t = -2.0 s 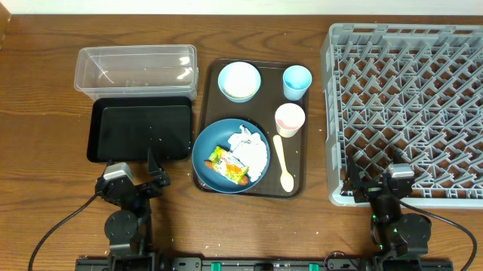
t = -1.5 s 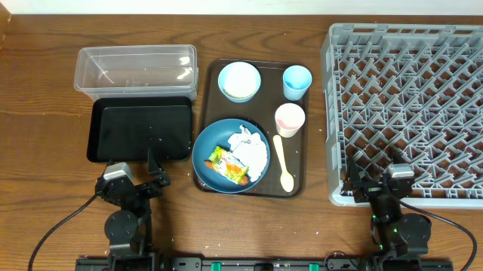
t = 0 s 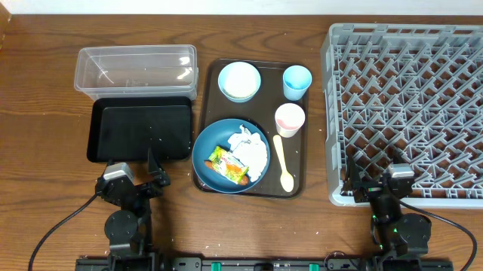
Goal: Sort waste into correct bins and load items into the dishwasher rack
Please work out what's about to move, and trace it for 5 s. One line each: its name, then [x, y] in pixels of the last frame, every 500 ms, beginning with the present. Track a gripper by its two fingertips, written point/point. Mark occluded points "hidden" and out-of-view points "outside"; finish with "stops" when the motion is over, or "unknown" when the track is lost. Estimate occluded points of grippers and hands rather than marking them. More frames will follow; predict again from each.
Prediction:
robot's left gripper: [113, 161]/[151, 150] [113, 161]/[151, 150] [113, 161]/[151, 150] [113, 161]/[151, 150] [113, 161]/[151, 150] [113, 160]/[151, 150] [116, 136]/[160, 135] [128, 66]/[173, 65] [179, 78]/[217, 80] [197, 127]/[234, 127] [211, 151]/[245, 152]
robot's right gripper: [350, 155]/[391, 152] [350, 155]/[391, 152] [350, 155]/[391, 152] [350, 155]/[391, 152] [350, 155]/[391, 152] [351, 154]/[392, 151] [371, 141]/[422, 135] [379, 88]/[434, 82] [356, 64]/[402, 55] [351, 70]/[396, 61] [351, 71]/[396, 62]

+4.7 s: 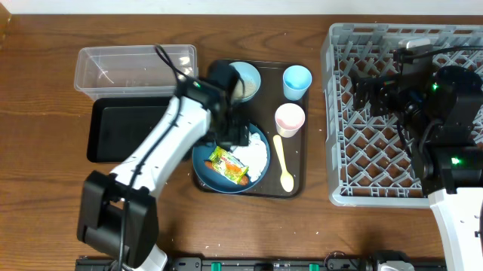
crumpled white napkin: [250, 151] [250, 151] [250, 154] [244, 155] [225, 99] [166, 42] [166, 66] [160, 76] stops
yellow-green snack wrapper: [228, 165] [228, 165] [229, 166] [226, 161] [207, 117] [157, 70] [163, 82] [162, 87] stops
robot's left gripper: [209, 143]/[244, 144] [213, 152]/[246, 155] [222, 158]/[244, 161] [231, 162]/[232, 162] [220, 102]/[221, 101] [152, 49]/[153, 49] [156, 71]/[158, 70] [145, 77]/[166, 64] [127, 75]/[155, 64] [192, 152]/[219, 143] [208, 162]/[229, 153]
robot's right gripper: [351, 70]/[396, 62] [351, 72]/[395, 63] [350, 75]/[394, 66] [348, 77]/[392, 69] [348, 77]/[392, 69] [348, 77]/[392, 69] [348, 78]/[391, 70] [348, 80]/[391, 72] [348, 80]/[391, 72] [346, 84]/[389, 77] [339, 96]/[379, 89]

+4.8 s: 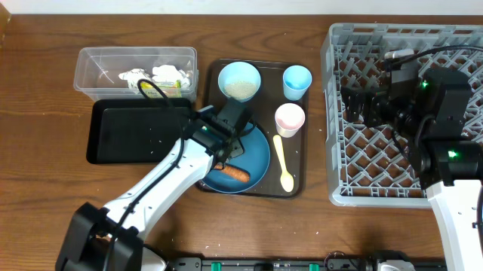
orange carrot: [228, 170] [226, 172] [225, 174] [192, 159] [159, 144] [146, 141] [147, 145] stops
robot's left gripper: [209, 155]/[231, 146] [210, 163]/[231, 157] [220, 175]/[232, 174] [229, 154]/[234, 154] [156, 118]/[160, 115] [145, 151]/[146, 147] [143, 149]/[146, 136] [153, 111]/[164, 102] [229, 96]/[245, 96] [260, 106]/[274, 109] [271, 108]/[285, 112]
robot's right gripper: [341, 89]/[382, 81] [339, 99]/[378, 92] [336, 101]/[374, 93] [335, 101]/[373, 94] [335, 101]/[373, 93] [335, 102]/[373, 94] [334, 103]/[372, 96] [333, 101]/[370, 93] [332, 99]/[369, 91] [332, 102]/[368, 95] [332, 102]/[368, 95]

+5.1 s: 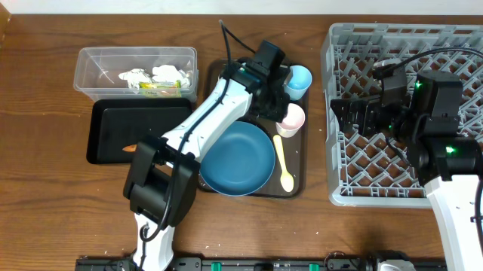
pink cup: [289, 120] [289, 120] [278, 103] [266, 87] [264, 75] [272, 73] [274, 71] [301, 67] [356, 76] [384, 106] [371, 135]
robot's left gripper: [273, 110]/[287, 114] [273, 114]/[285, 118] [276, 120]/[277, 120] [260, 97]/[260, 98] [259, 79]/[260, 79] [266, 78]/[267, 78] [271, 81]/[272, 80] [269, 82]/[272, 80] [256, 85]/[262, 84] [238, 92]/[247, 92] [224, 104]/[233, 104]
robot's right gripper: [332, 102]/[368, 95] [332, 104]/[368, 97] [331, 104]/[368, 97] [331, 102]/[367, 95] [309, 81]/[330, 63] [272, 89]/[287, 66] [269, 85]/[278, 69] [313, 64]/[324, 54] [360, 80]/[377, 84] [378, 110]/[402, 117] [357, 135]/[380, 138]

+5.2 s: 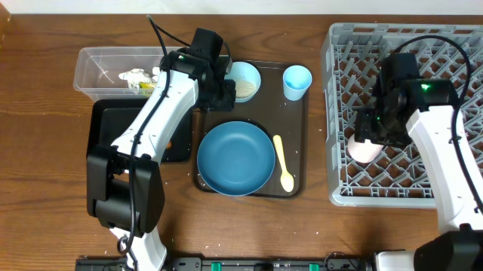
light blue cup: [297, 82] [297, 82] [297, 82] [297, 82] [296, 86] [294, 90] [286, 88] [266, 68] [272, 63] stops
robot's left gripper: [222, 104]/[232, 104] [222, 104]/[232, 104] [221, 103]/[233, 104] [245, 82]/[262, 85] [278, 69]/[299, 74] [286, 82]/[289, 83] [271, 94]/[272, 94] [254, 68]/[254, 68] [262, 67]/[262, 67] [271, 72]/[271, 72] [269, 71]/[269, 70]
robot's right gripper: [358, 136]/[382, 139] [354, 140]/[376, 143] [343, 142]/[379, 147] [352, 104]/[393, 110] [361, 97]/[405, 103] [361, 97]/[405, 103] [351, 79]/[394, 85] [300, 61]/[323, 52] [271, 75]/[290, 56] [269, 78]/[286, 60] [270, 75]/[282, 61]

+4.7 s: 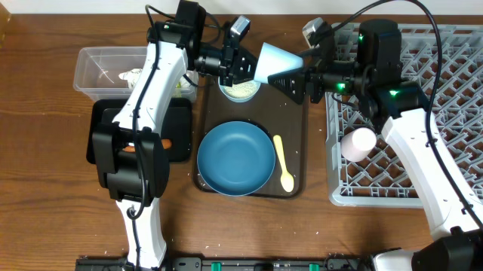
light blue cup: [278, 65] [273, 60] [323, 50] [371, 100] [419, 151] [413, 157] [407, 155] [404, 151] [406, 149] [407, 151] [405, 153]
robot's left gripper: [270, 72]/[270, 71] [270, 72]/[271, 70] [269, 74]/[271, 71] [253, 85]/[259, 83] [251, 94]/[259, 95] [242, 93]/[251, 95] stops
robot's right gripper: [270, 78]/[284, 62] [271, 74]/[283, 60] [320, 64]/[336, 54] [367, 118]/[391, 122] [413, 149]/[439, 160] [405, 150]/[428, 160] [397, 146]/[423, 157] [397, 135]/[420, 147] [400, 136]/[424, 146] [402, 136]/[430, 146] [401, 135]/[433, 146]

